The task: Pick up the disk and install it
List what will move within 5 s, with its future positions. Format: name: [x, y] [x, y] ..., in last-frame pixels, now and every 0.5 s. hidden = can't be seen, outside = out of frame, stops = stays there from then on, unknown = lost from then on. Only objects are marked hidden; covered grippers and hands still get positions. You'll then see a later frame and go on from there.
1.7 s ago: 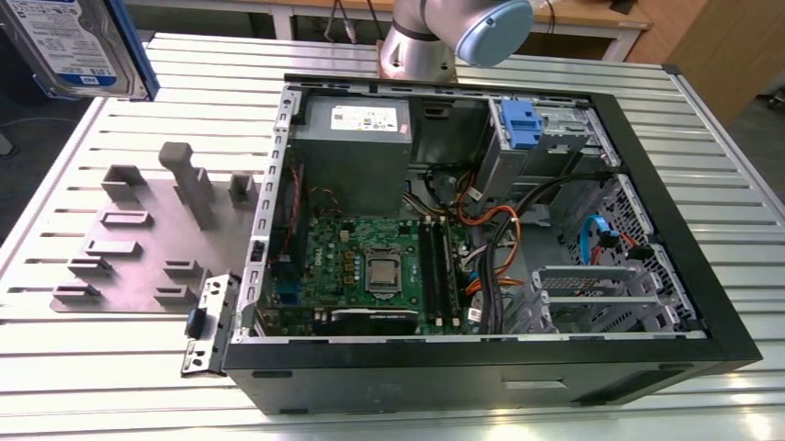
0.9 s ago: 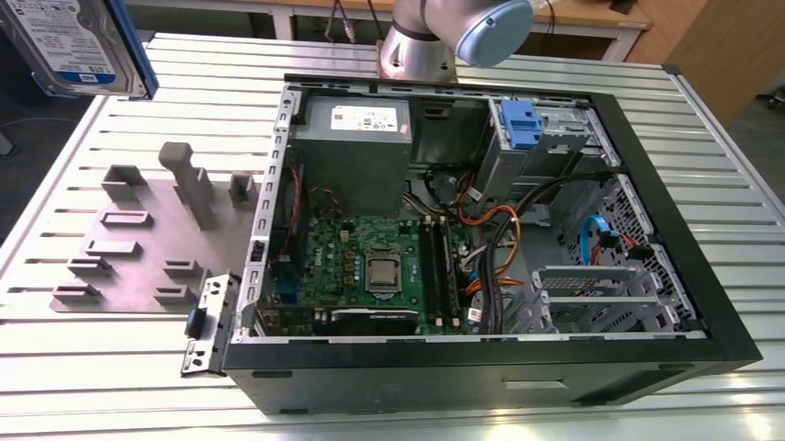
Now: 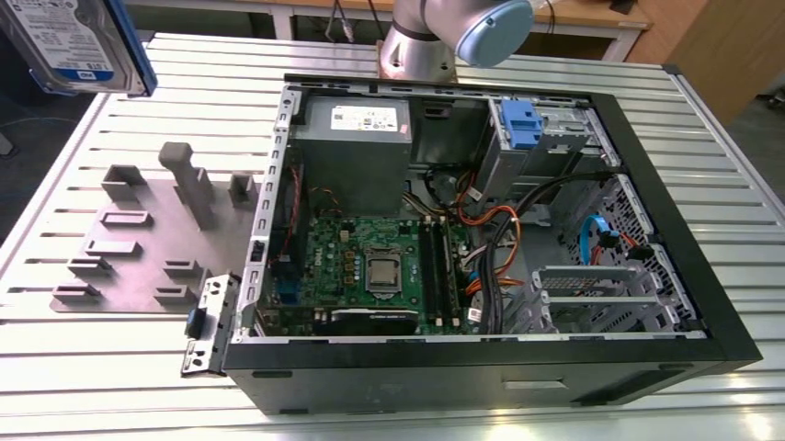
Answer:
hard disk in blue caddy: [76, 44] [75, 43] [74, 43] [74, 43] [73, 42] [73, 41] [77, 40] [85, 40] [93, 40] [103, 40] [118, 41]

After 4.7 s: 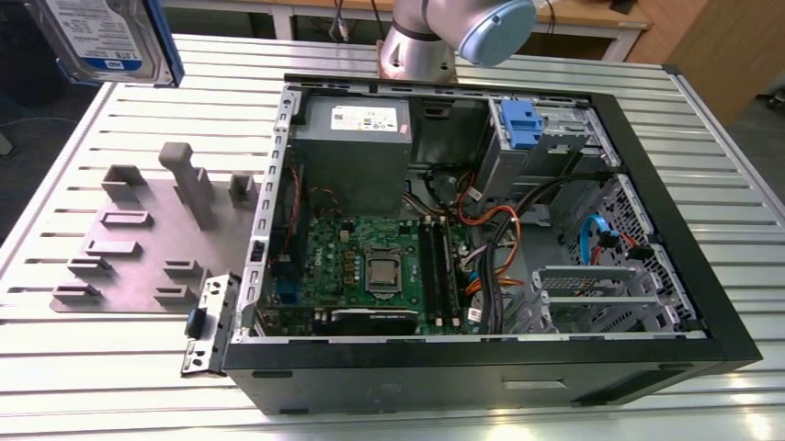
hard disk in blue caddy: [109, 40] [123, 41] [138, 42] [155, 42] [171, 42] [187, 43] [203, 43] [221, 43] [239, 43] [257, 43] [278, 44]

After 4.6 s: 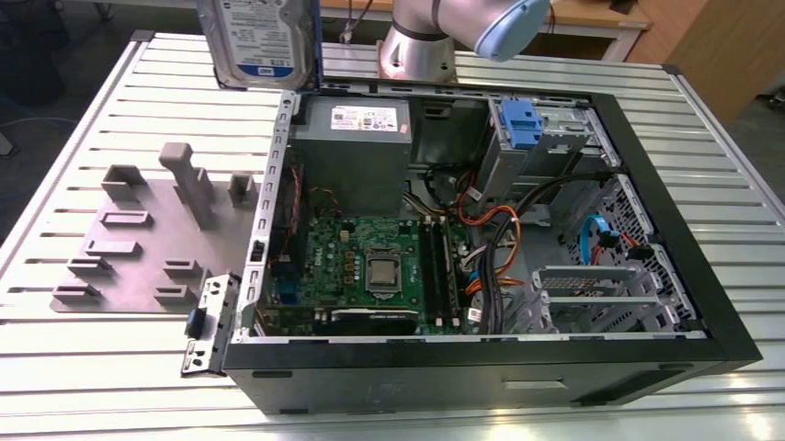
hard disk in blue caddy: [261, 44] [282, 44] [304, 45] [326, 45] [350, 46] [373, 46] [396, 47] stops

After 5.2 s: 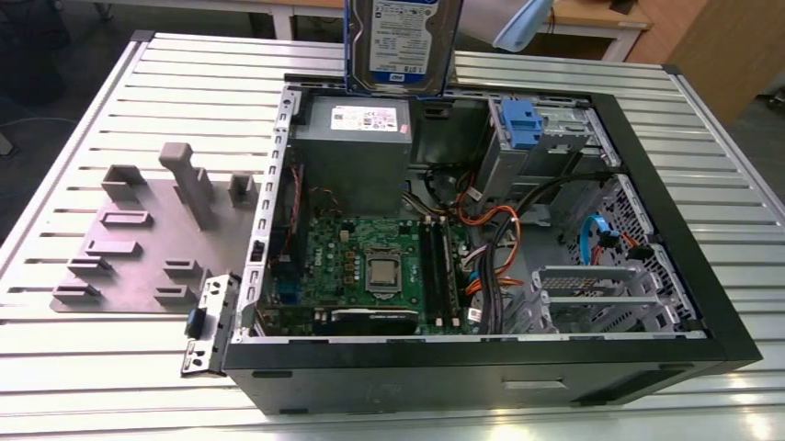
hard disk in blue caddy: [401, 47] [403, 47] [407, 47] [413, 47] [417, 48] [419, 48] [419, 48] [423, 48] [430, 48] [440, 49] [442, 49]

